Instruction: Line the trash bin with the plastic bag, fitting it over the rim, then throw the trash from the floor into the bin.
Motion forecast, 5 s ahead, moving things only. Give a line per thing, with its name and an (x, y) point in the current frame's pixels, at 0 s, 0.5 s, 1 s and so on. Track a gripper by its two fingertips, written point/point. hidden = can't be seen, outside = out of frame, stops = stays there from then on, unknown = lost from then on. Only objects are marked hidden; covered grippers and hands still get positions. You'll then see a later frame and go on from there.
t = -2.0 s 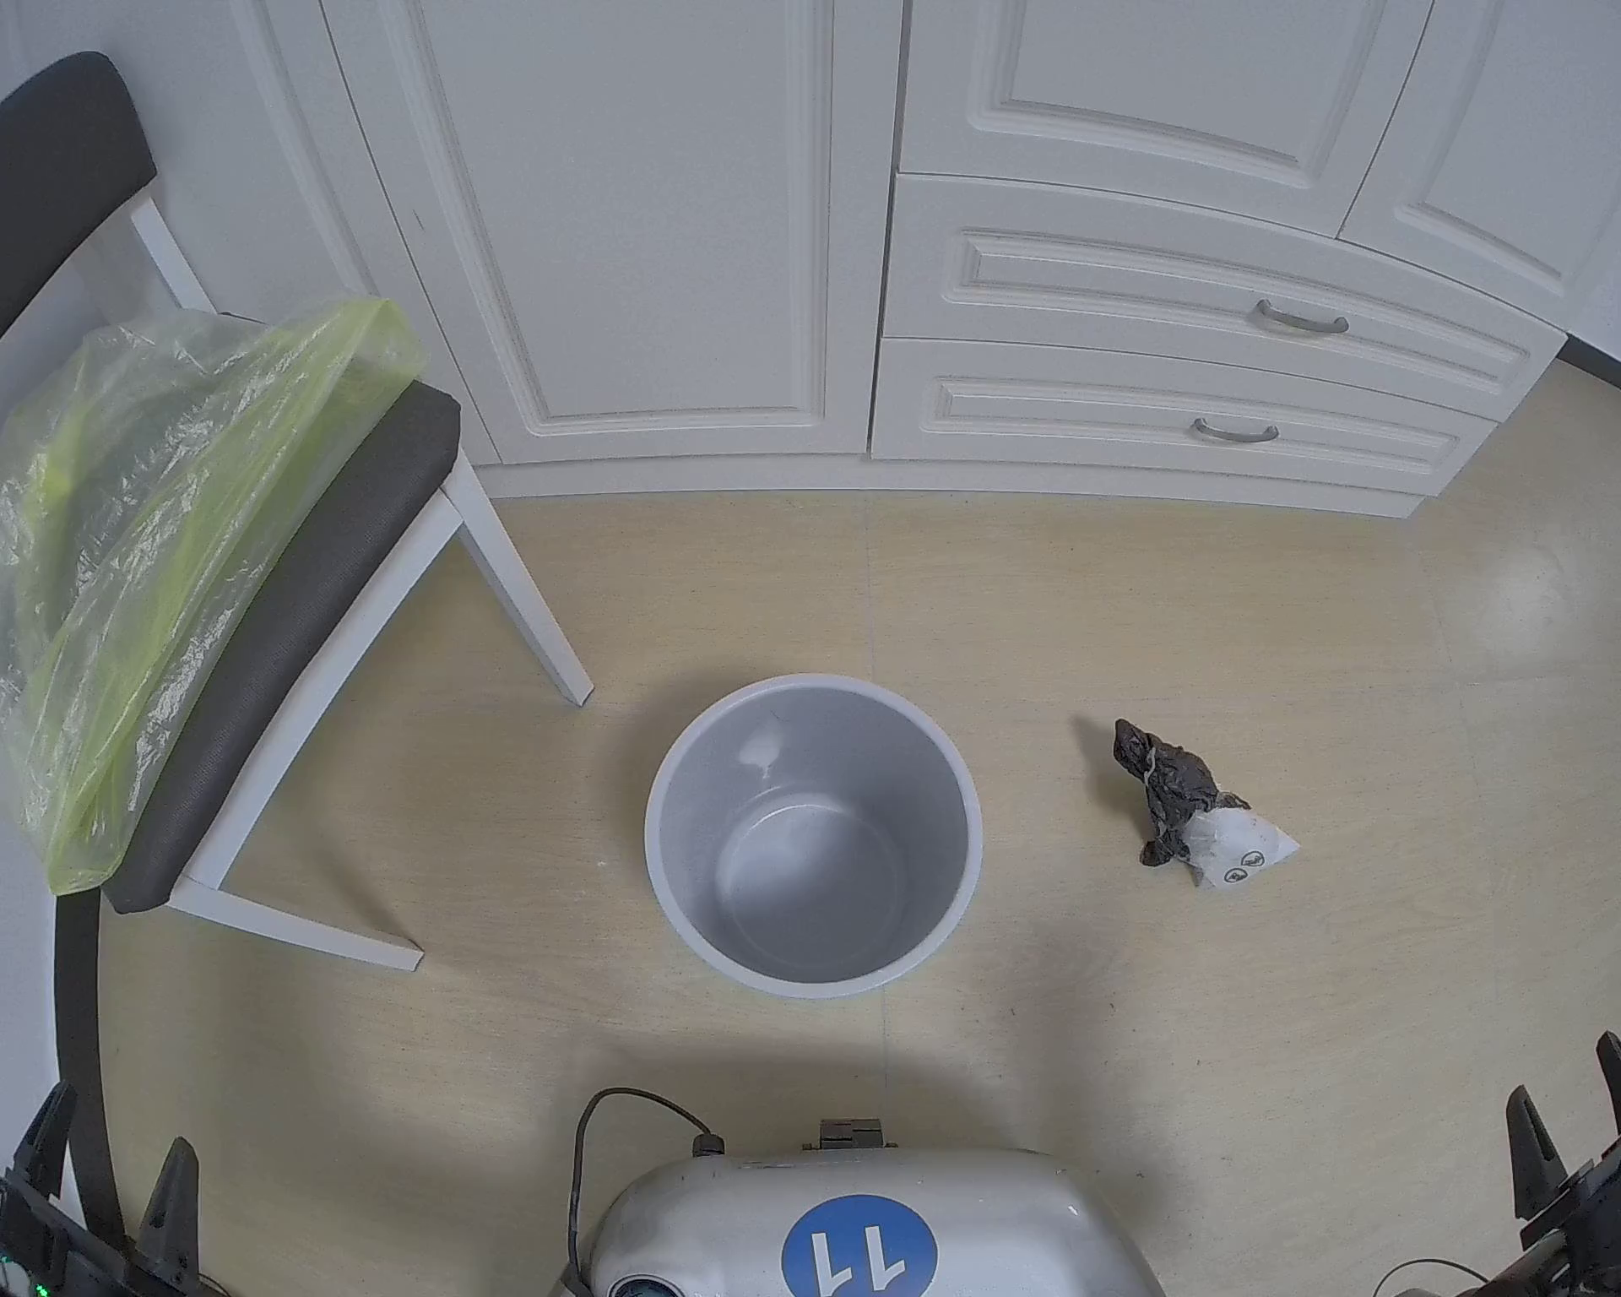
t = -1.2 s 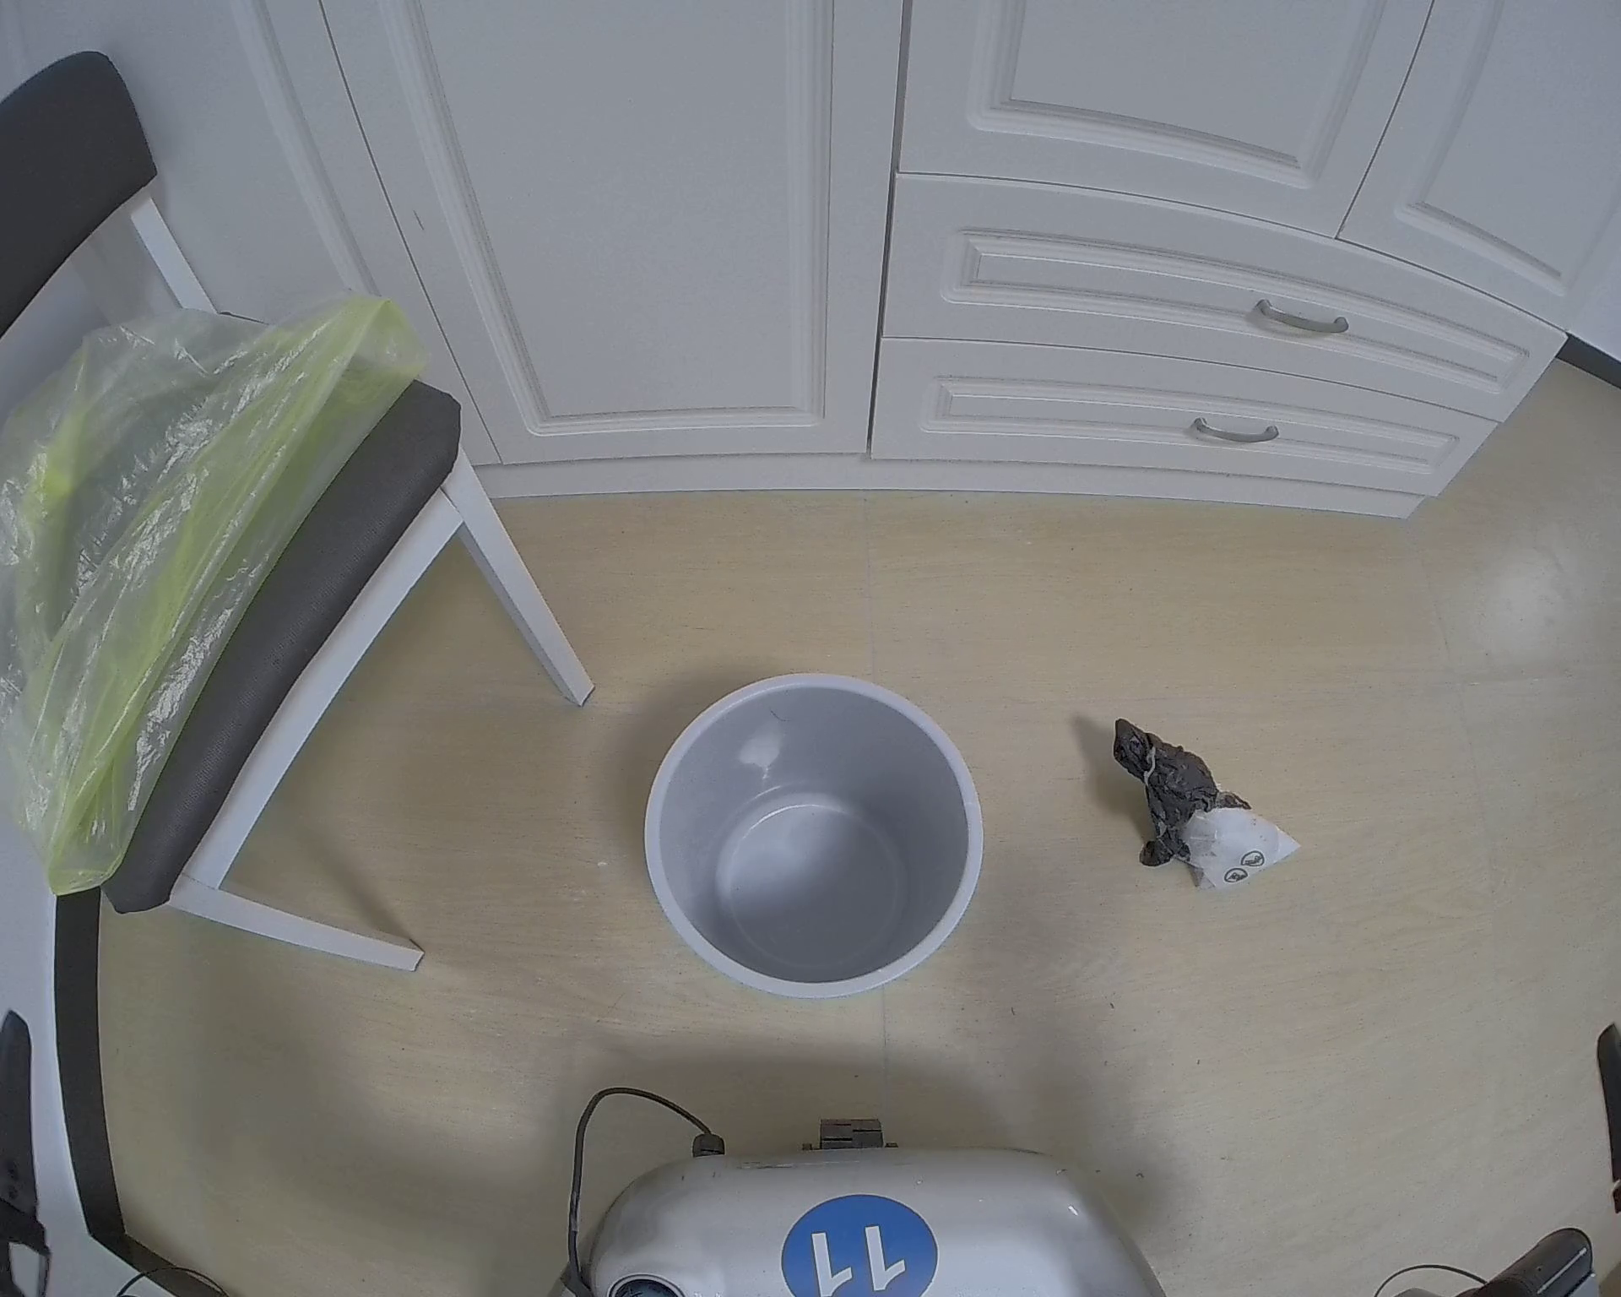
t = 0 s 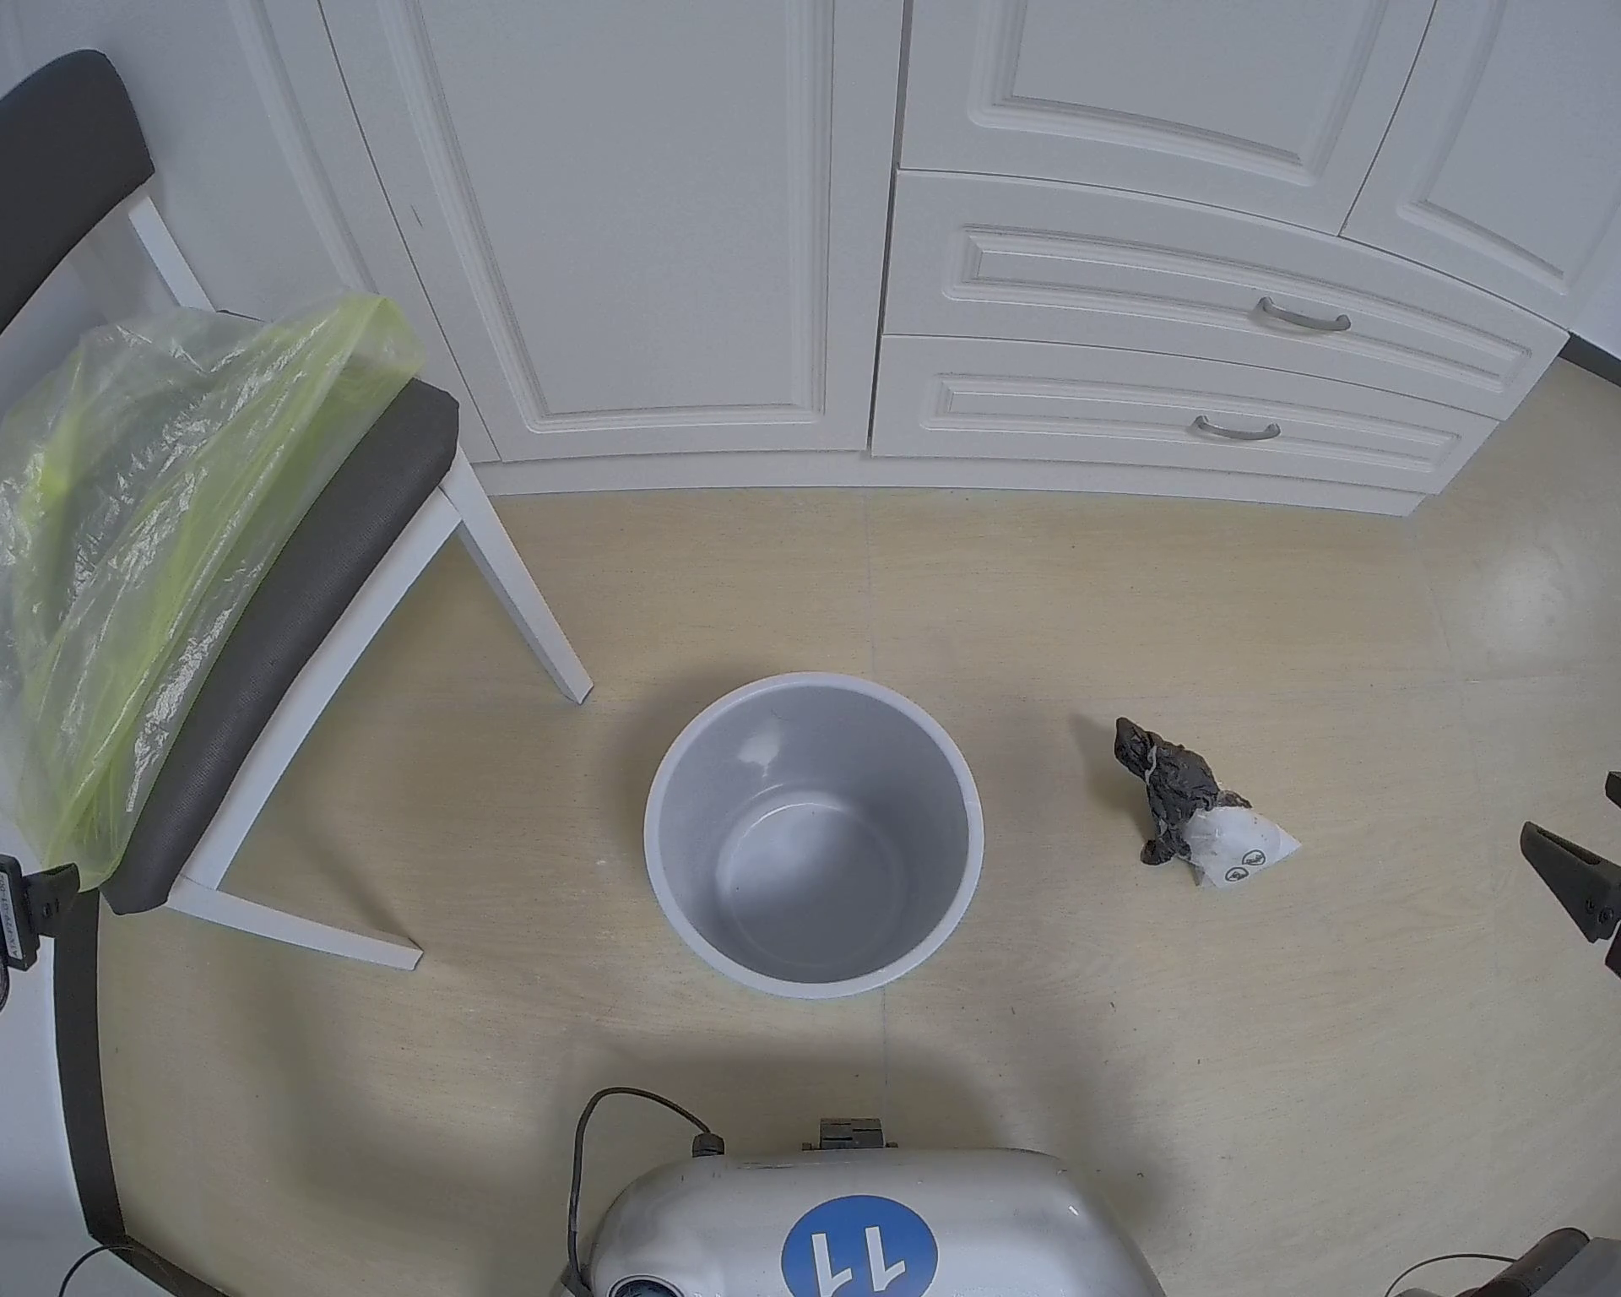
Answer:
robot's left gripper: outside/(69, 874) outside/(61, 879) outside/(62, 885) outside/(60, 868) outside/(57, 843) outside/(50, 831) outside/(53, 847) outside/(57, 835) outside/(22, 768) outside/(39, 808) outside/(49, 815)
robot's right gripper: (1527, 838)/(1608, 789) (1523, 871)/(1604, 806) (1542, 870)/(1619, 800) (1549, 867)/outside (1561, 857)/outside (1595, 829)/outside (1603, 826)/outside (1604, 828)/outside (1595, 850)/outside stops

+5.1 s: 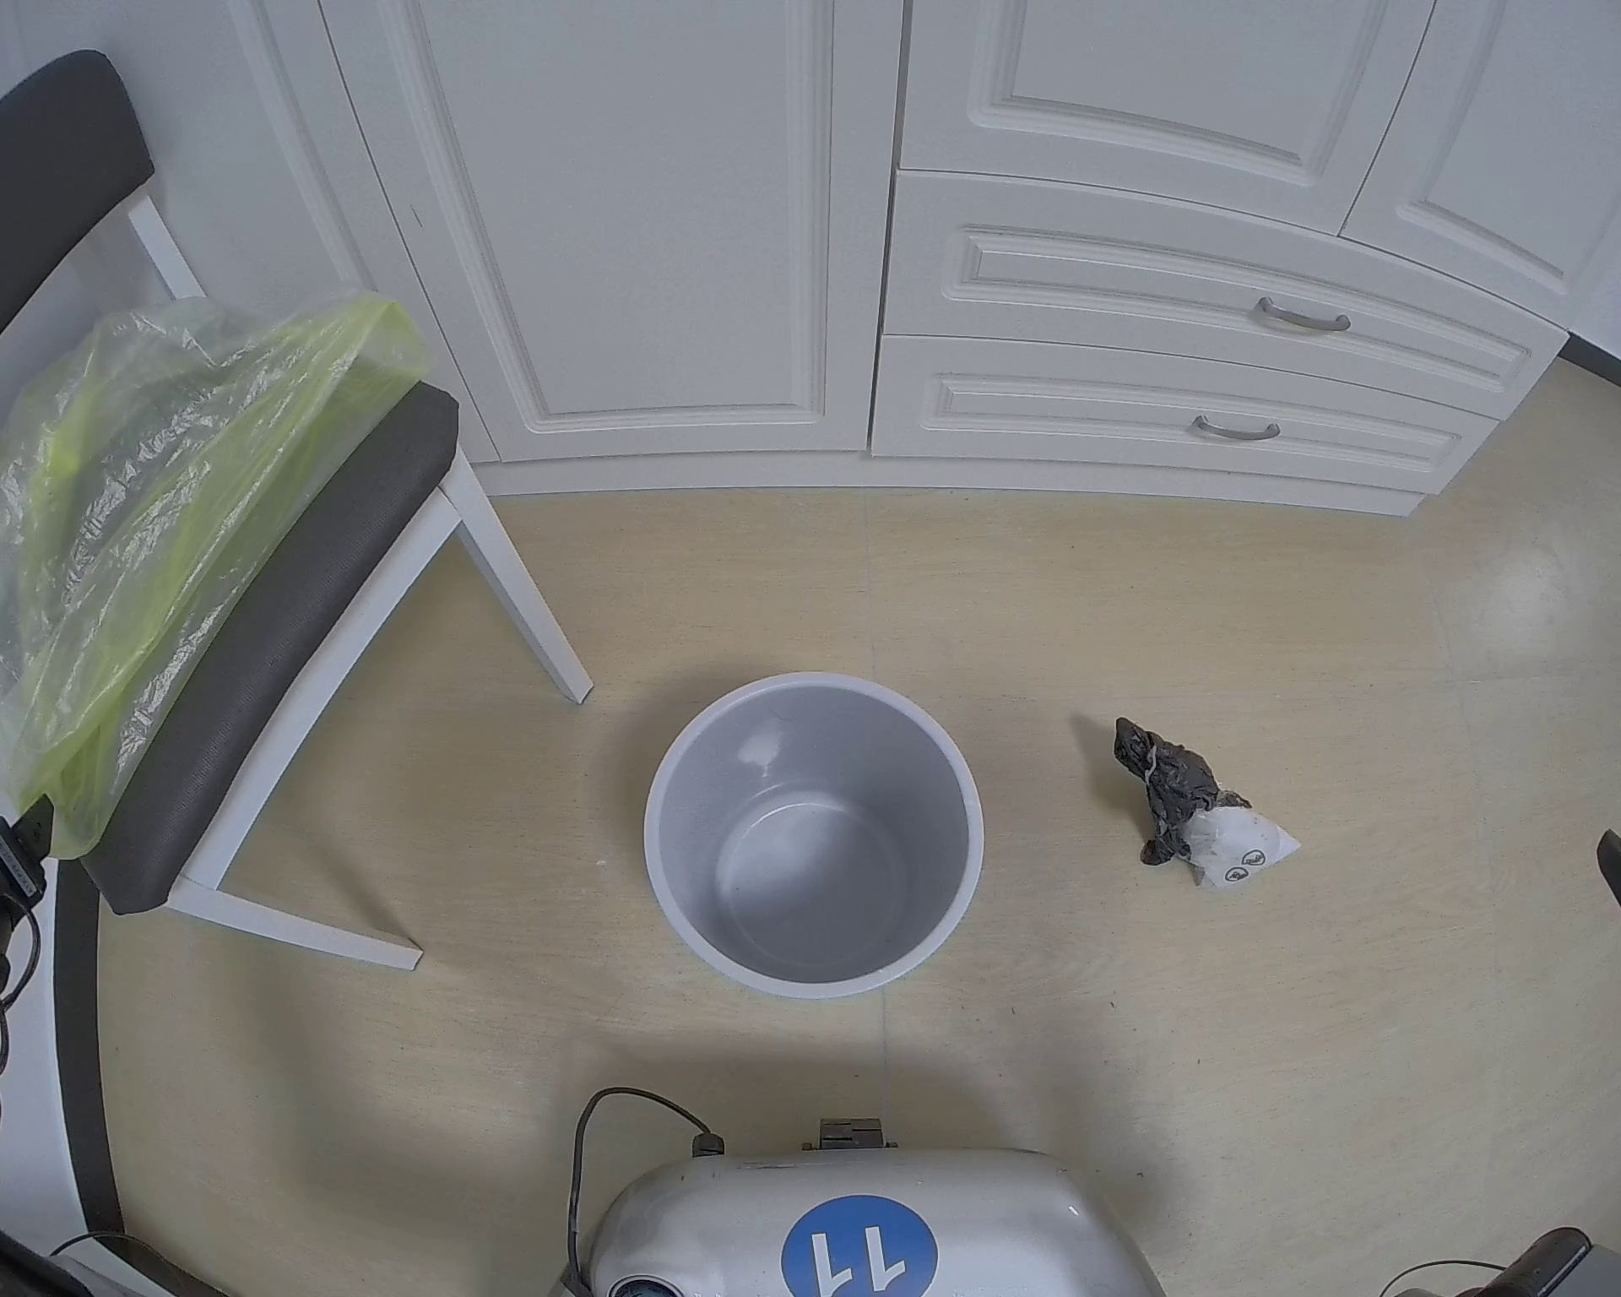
yellow plastic bag: (165, 517) (157, 527) (198, 485) (239, 442) (274, 421) (307, 418) (343, 434) (364, 479) (388, 582) (374, 606) (350, 609)
robot's left gripper: outside/(42, 807) outside (18, 758)/(22, 755) (74, 556)/(78, 554) (132, 485)/(137, 481) (126, 433)/(130, 430) (82, 411)/(85, 408) (63, 431)/(64, 430) (16, 432)/(15, 432) outside outside
robot's right gripper: (1604, 847)/outside (1603, 844)/outside (1581, 779)/outside (1549, 665)/(1595, 639) (1279, 566)/(1374, 599) (1176, 652)/(1290, 664) (1089, 703)/(1215, 696) (922, 710)/(1067, 703) (851, 731)/(998, 726) (839, 769)/(985, 761) (794, 772)/(906, 795)

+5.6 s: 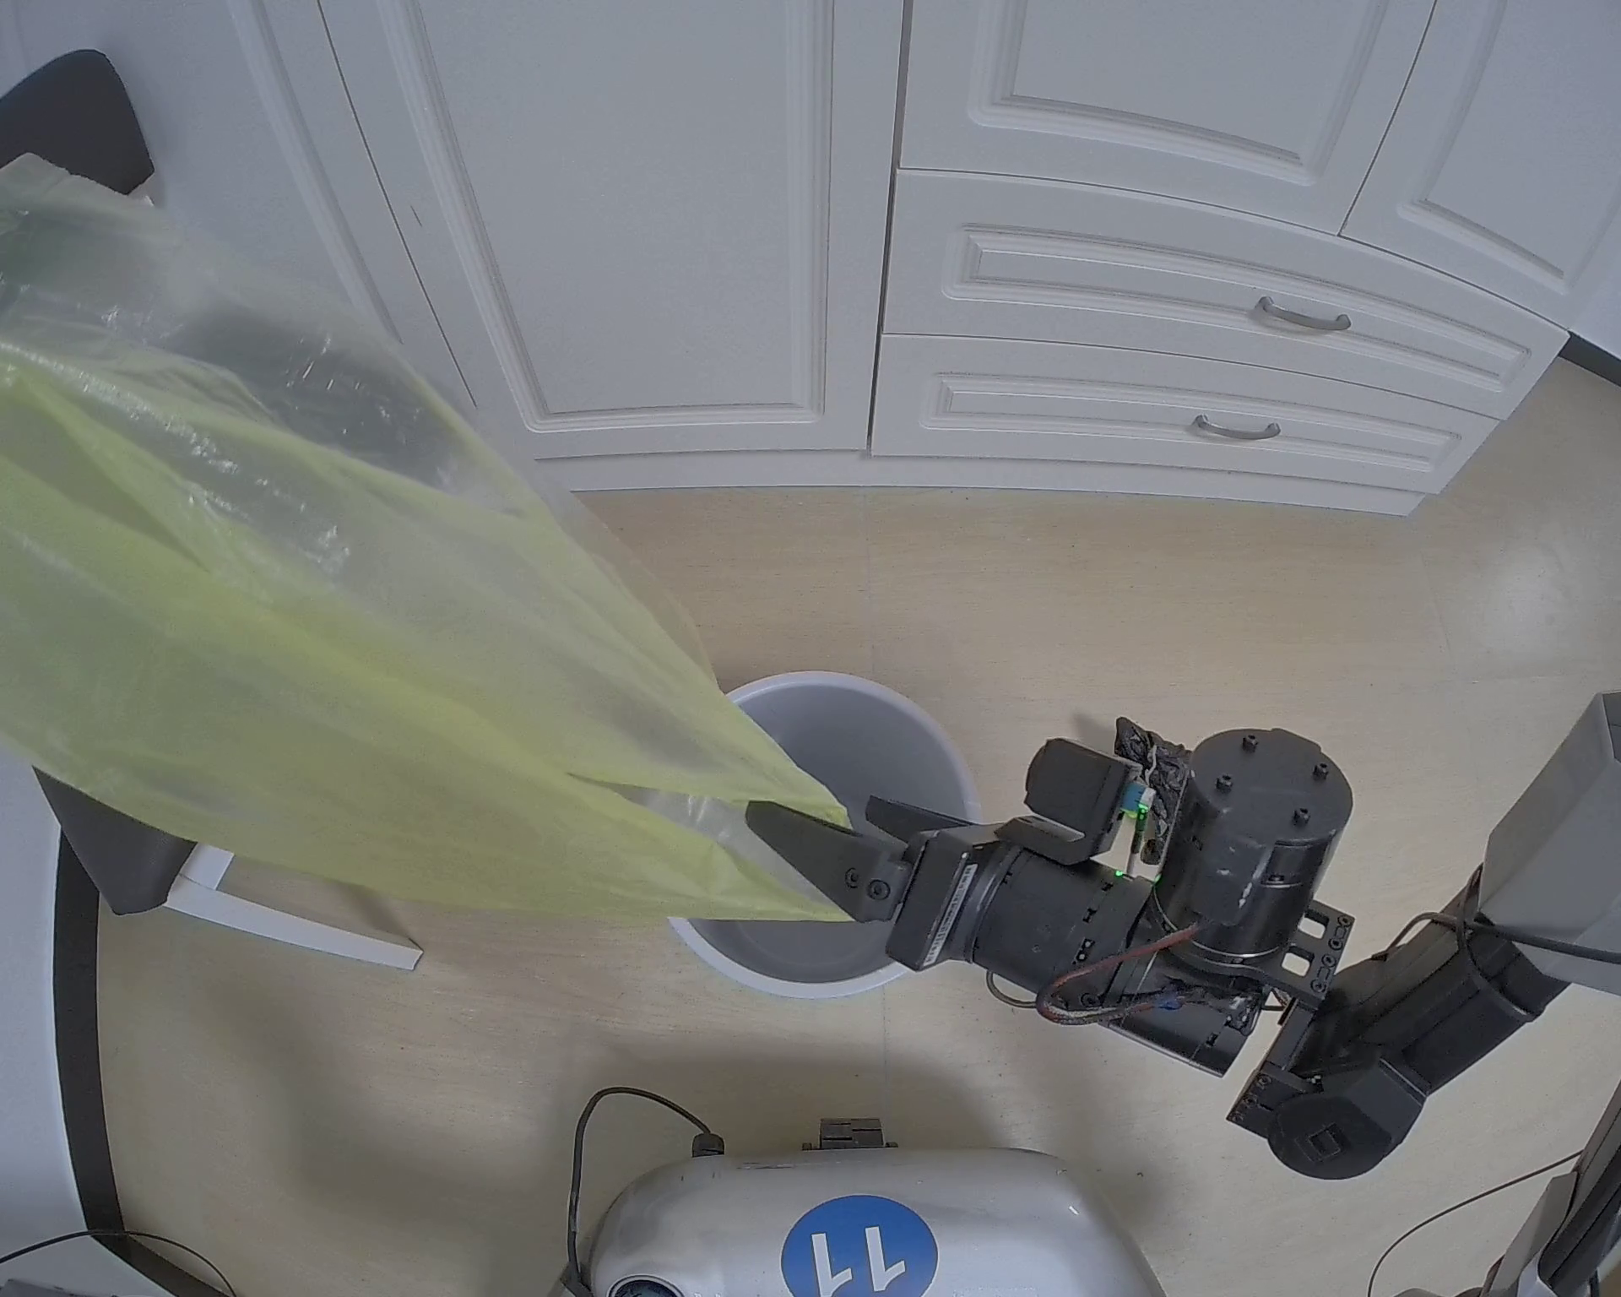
yellow plastic bag: (322, 613) (327, 635) (402, 665) (523, 701) (664, 726) (769, 730) (786, 766) (794, 785) (801, 784) (808, 783) (833, 755)
robot's left gripper: outside outside outside outside (309, 717)/(312, 720) (324, 814)/(329, 814) (308, 786)/(313, 786) (304, 820)/(310, 822) (298, 747)/(304, 750) (373, 848)/(379, 853) (549, 670)/(557, 673)
robot's right gripper: (757, 820)/(872, 815) (702, 842)/(817, 813) (686, 898)/(801, 859) (785, 799)/(791, 797) (1005, 566)/(1010, 567) (1131, 529)/(1138, 529) (1211, 717)/(1218, 712) (1265, 768)/(1271, 763) (1265, 762)/(1272, 755) (1218, 743)/(1225, 736) (1061, 763)/(1070, 755)

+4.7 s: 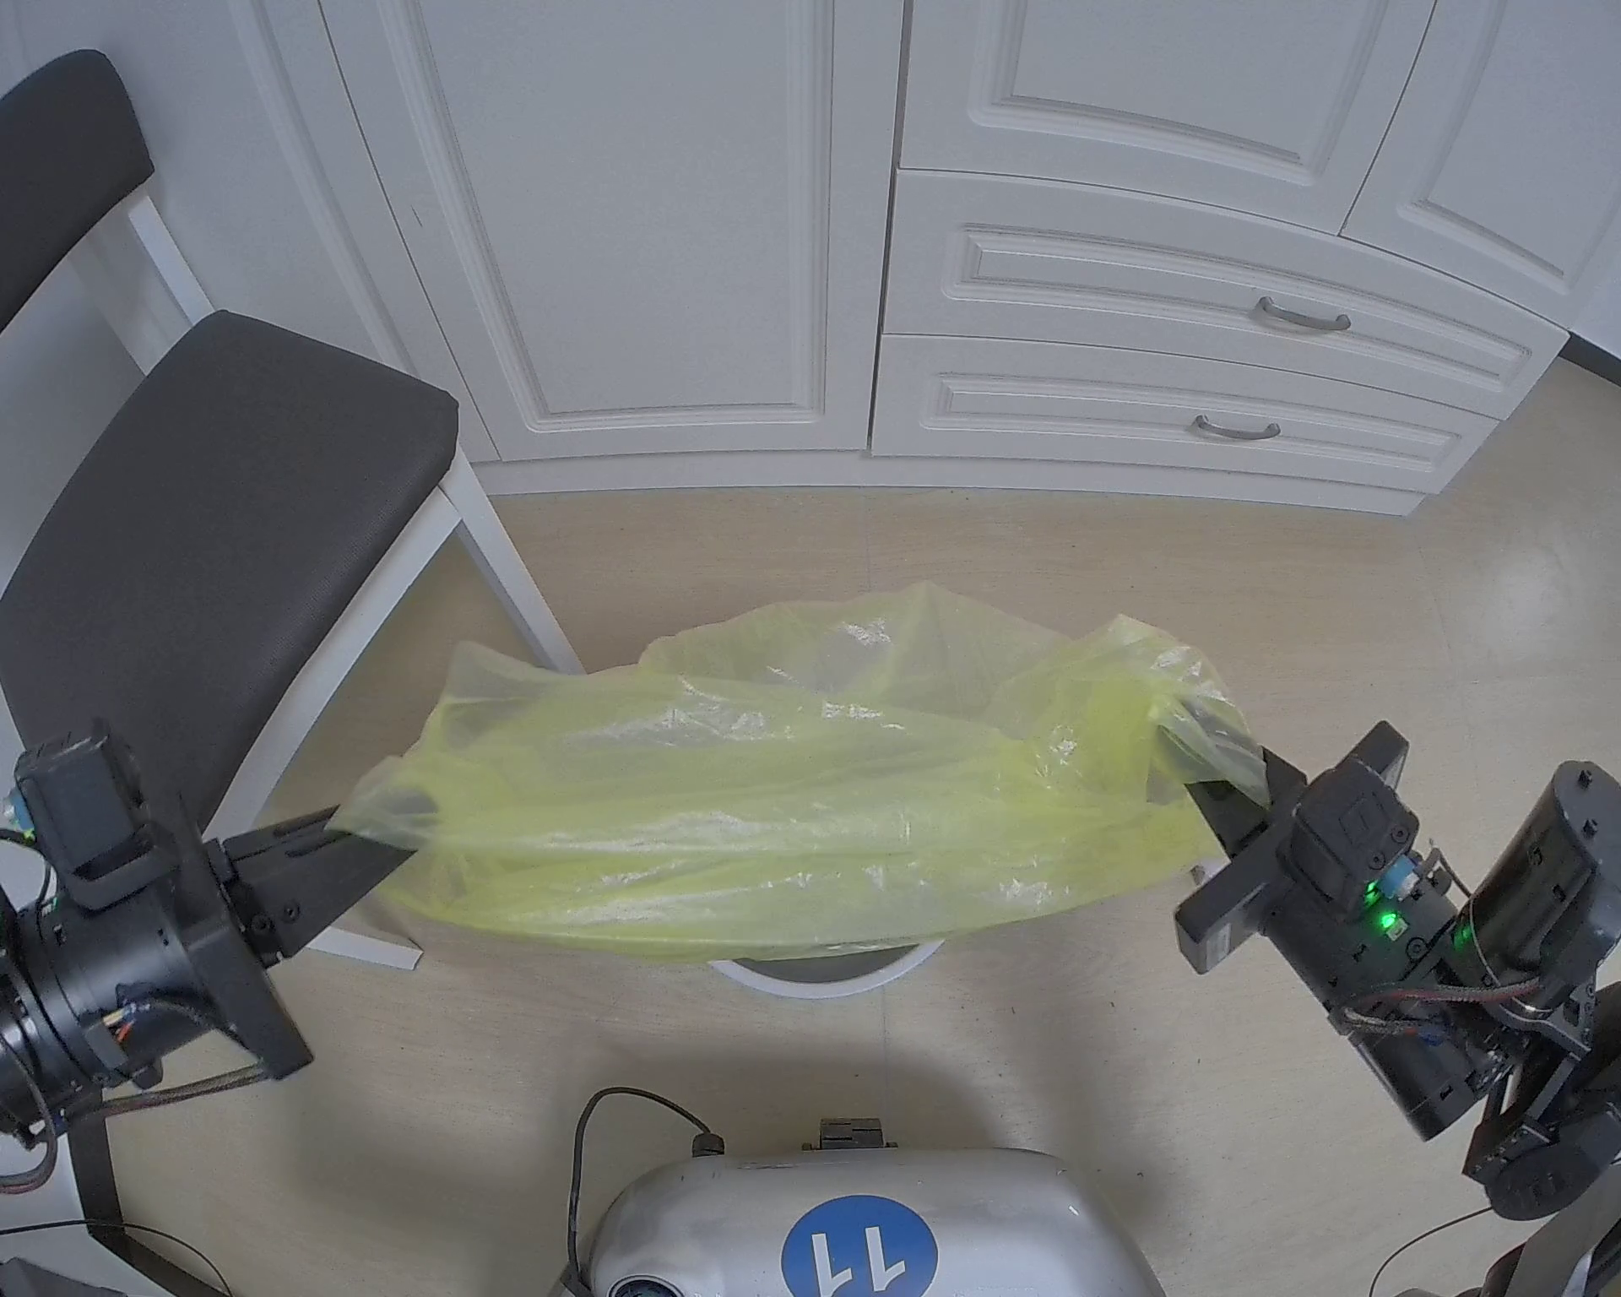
yellow plastic bag: (810, 783) (848, 737) (793, 767) (762, 788) (773, 799) (790, 804) (800, 765) (800, 771) (805, 801) (812, 834) (818, 861)
robot's left gripper: (421, 809)/(427, 814) (627, 633)/(636, 635) (670, 704)/(679, 706) (696, 713)/(704, 714) (732, 761)/(739, 762) (698, 757)/(705, 757) (569, 767)/(575, 765) (534, 760)/(540, 758) (520, 813)/(527, 813) (514, 864)/(521, 865) (534, 913)/(540, 914)
robot's right gripper: (1163, 729)/(1172, 721) (975, 795)/(985, 787) (838, 804)/(847, 797) (834, 782)/(842, 777) (854, 791)/(860, 787) (925, 739)/(931, 737) (1042, 644)/(1048, 643) (1045, 689)/(1051, 688) (1084, 736)/(1089, 734) (1088, 794)/(1092, 791) (1082, 847)/(1087, 842)

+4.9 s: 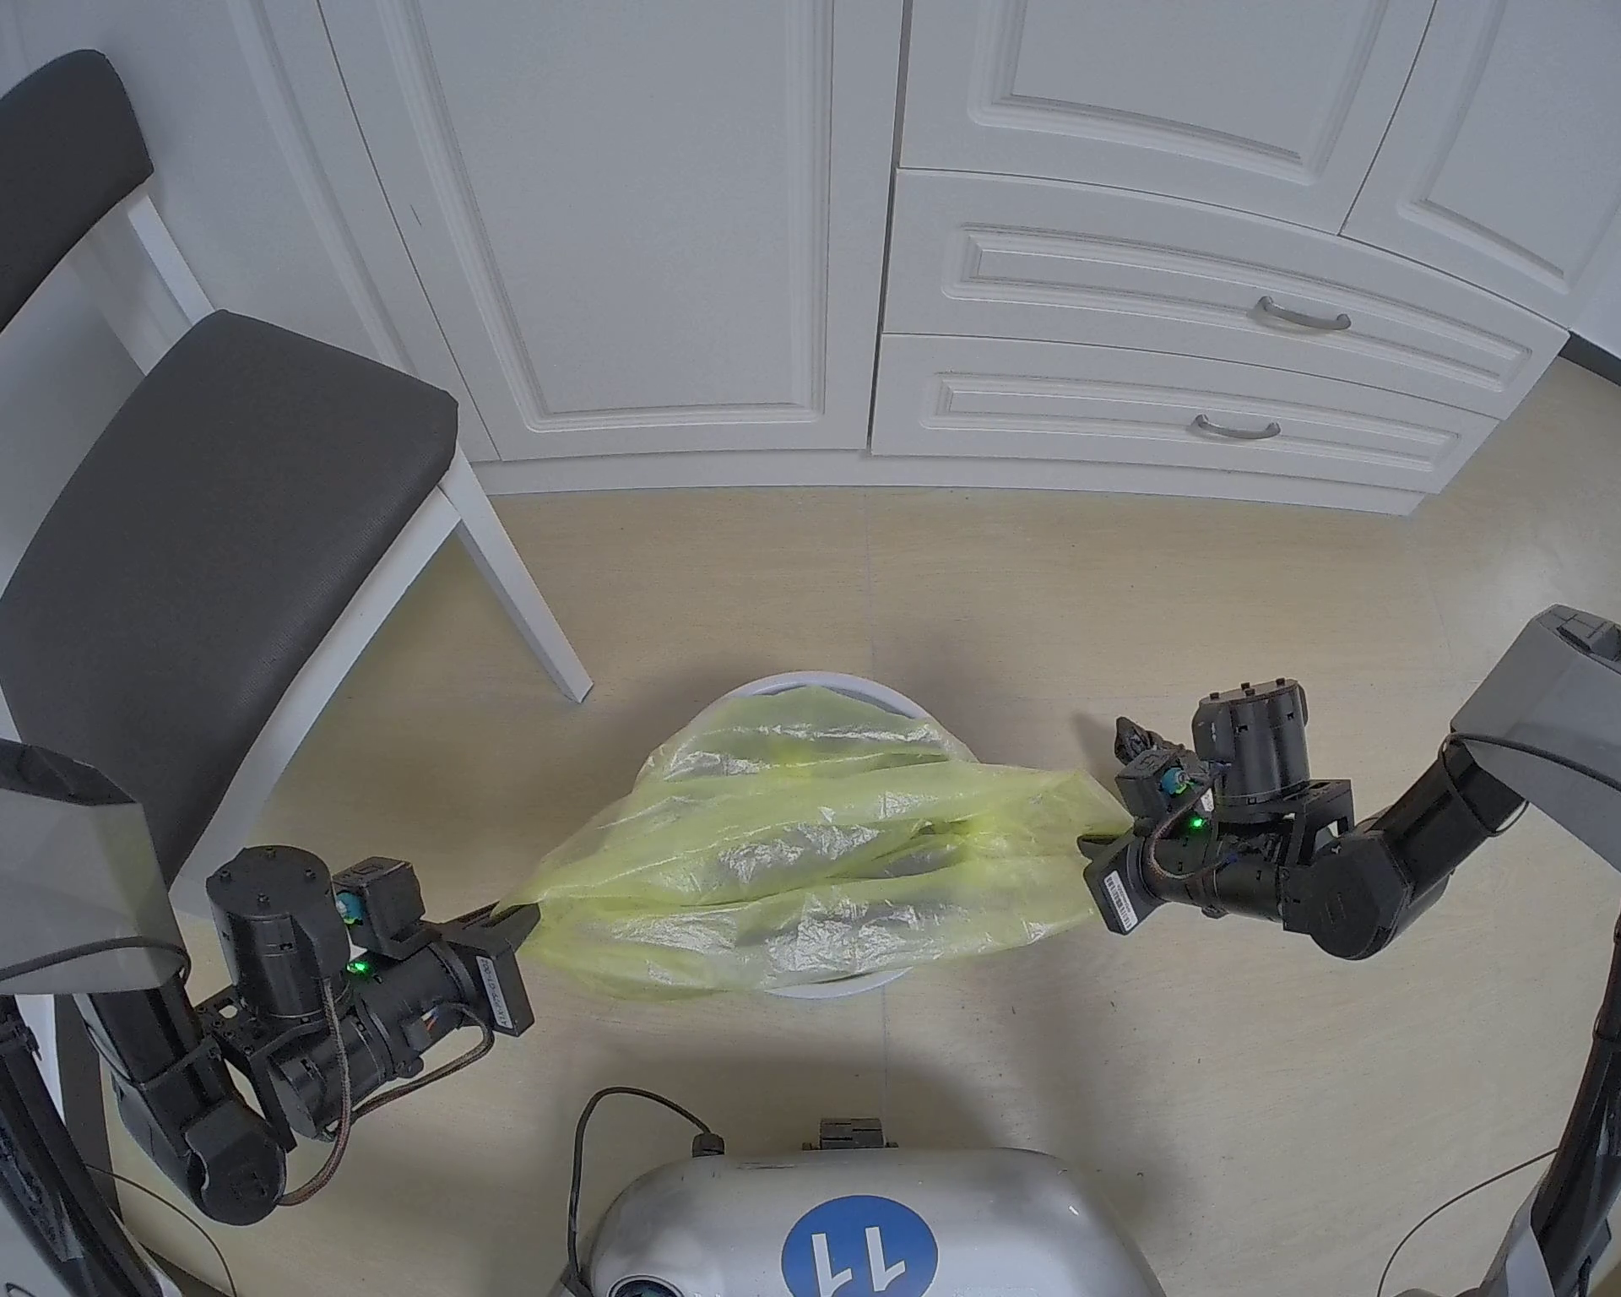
yellow plastic bag: (818, 861) (820, 852) (824, 848) (823, 851) (819, 855) (816, 859) (805, 826) (794, 793) (783, 767) (772, 746) (775, 748)
robot's left gripper: (528, 910)/(534, 911) (554, 896)/(560, 896) (567, 855)/(573, 855) (566, 854)/(572, 854) (566, 872)/(572, 872) (583, 883)/(589, 883) (567, 909)/(573, 909) (573, 853)/(579, 850) (540, 789)/(545, 786) (523, 760)/(528, 756) (541, 801)/(545, 797)
robot's right gripper: (1085, 848)/(1090, 844) (1078, 816)/(1082, 812) (1036, 867)/(1121, 792) (1074, 827)/(1139, 742) (946, 812)/(1040, 706) (831, 846)/(923, 735) (843, 725)/(855, 712) (843, 615)/(848, 611) (829, 553)/(835, 550) (826, 529)/(832, 526) (790, 583)/(900, 538)

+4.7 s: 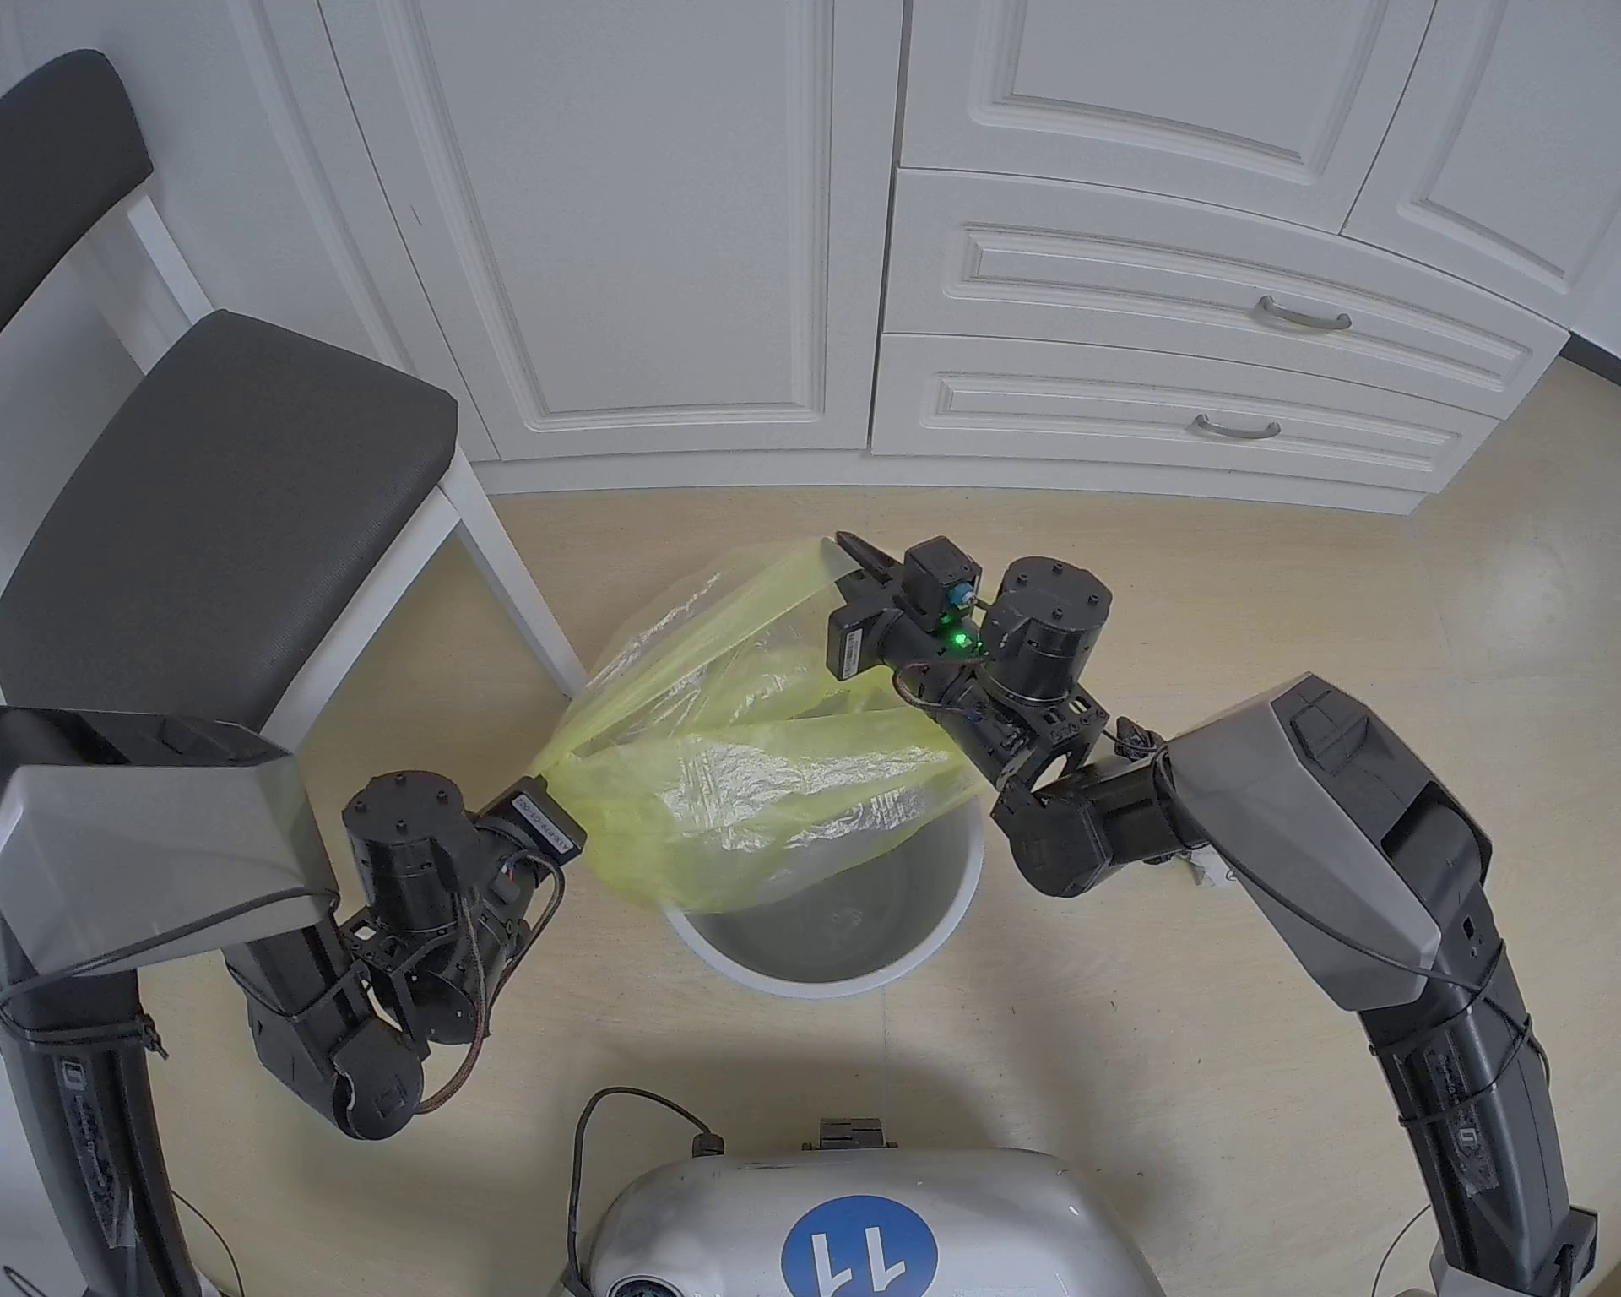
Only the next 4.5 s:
yellow plastic bag: (767, 737) (780, 755) (795, 763) (800, 765) (800, 766) (800, 768) (800, 770) (808, 788) (826, 836) (828, 851)
robot's left gripper: (534, 786)/(539, 782) (539, 801)/(543, 797) (541, 821)/(547, 818) (485, 838)/(607, 813) (484, 825)/(611, 835) (464, 793)/(597, 819) (438, 752)/(568, 776) (414, 738)/(538, 758) (394, 728)/(512, 746) (393, 731)/(509, 748)
robot's right gripper: (826, 551)/(839, 546) (793, 608)/(906, 557) (739, 764)/(855, 662) (732, 813)/(845, 692) (795, 908)/(888, 796) (779, 922)/(830, 784) (761, 922)/(789, 840) (774, 932)/(777, 924) (805, 1035)/(807, 1028) (811, 1071)/(817, 1057)

